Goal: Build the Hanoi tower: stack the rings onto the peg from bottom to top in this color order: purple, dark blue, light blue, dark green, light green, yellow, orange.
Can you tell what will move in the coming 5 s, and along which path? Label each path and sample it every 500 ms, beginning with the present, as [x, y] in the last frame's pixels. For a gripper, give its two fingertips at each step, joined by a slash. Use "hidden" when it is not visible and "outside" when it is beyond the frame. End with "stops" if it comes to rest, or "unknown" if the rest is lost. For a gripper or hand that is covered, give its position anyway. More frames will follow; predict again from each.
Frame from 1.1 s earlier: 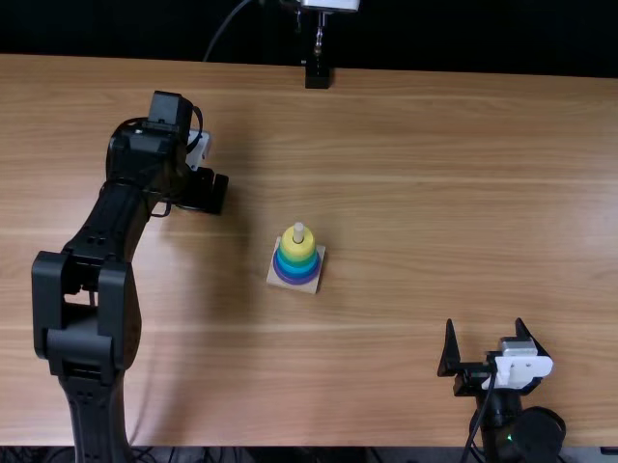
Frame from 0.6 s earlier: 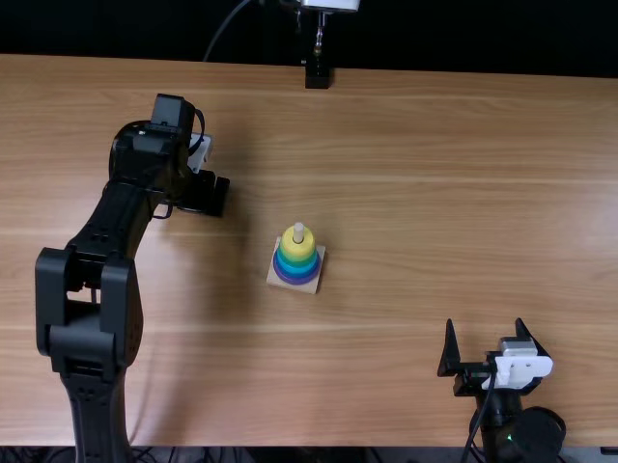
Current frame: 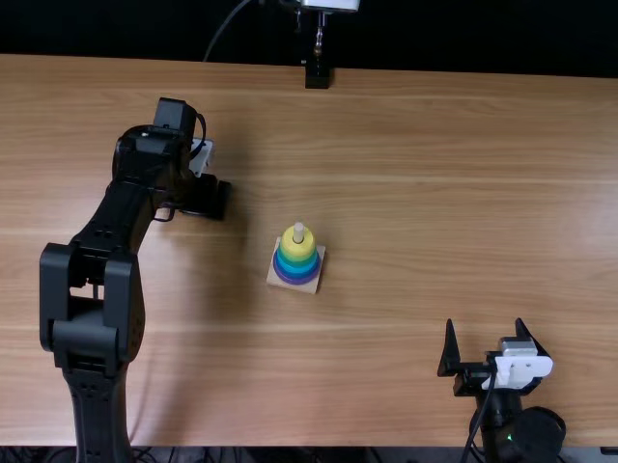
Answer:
orange ring: hidden [192, 198] [189, 203] [180, 208] hidden hidden hidden hidden hidden hidden hidden
robot's left gripper: [169, 201]/[220, 209] [184, 194]/[210, 198] [180, 196]/[204, 199] [166, 202]/[193, 206] [218, 182]/[247, 188] [254, 209]/[283, 214] [282, 212]/[311, 219] [290, 215]/[320, 222] [291, 216]/[320, 224] [290, 218]/[319, 225] [287, 225]/[316, 232]

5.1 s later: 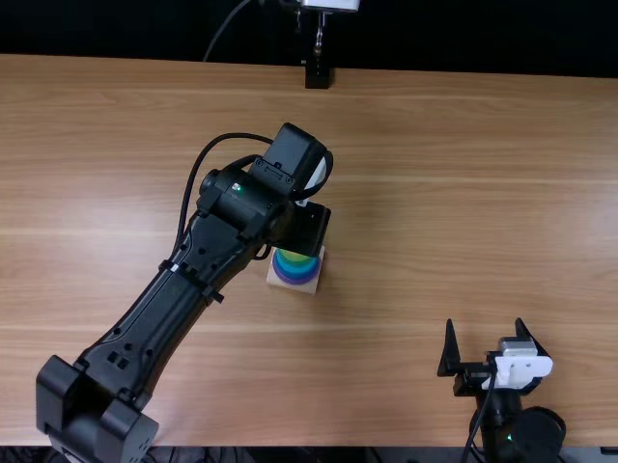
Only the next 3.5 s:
robot's left gripper: [283, 224]/[319, 234] [264, 199]/[316, 208] [142, 173]/[205, 173] [100, 286]/[163, 282] [106, 318]/[168, 321] [101, 315]/[165, 320] [102, 323]/[166, 328] [102, 323]/[166, 328]

